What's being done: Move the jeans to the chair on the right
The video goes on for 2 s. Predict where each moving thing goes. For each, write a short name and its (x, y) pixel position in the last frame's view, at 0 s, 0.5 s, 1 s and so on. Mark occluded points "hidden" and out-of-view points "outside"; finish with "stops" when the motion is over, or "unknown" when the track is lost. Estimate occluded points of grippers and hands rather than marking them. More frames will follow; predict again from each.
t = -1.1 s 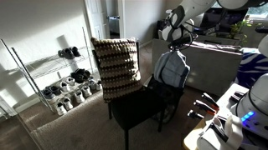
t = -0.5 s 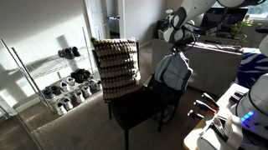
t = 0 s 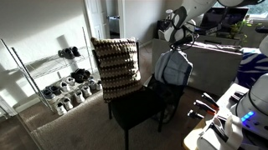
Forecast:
blue jeans: (173, 71) (173, 71) (173, 71) (172, 77) (172, 81)

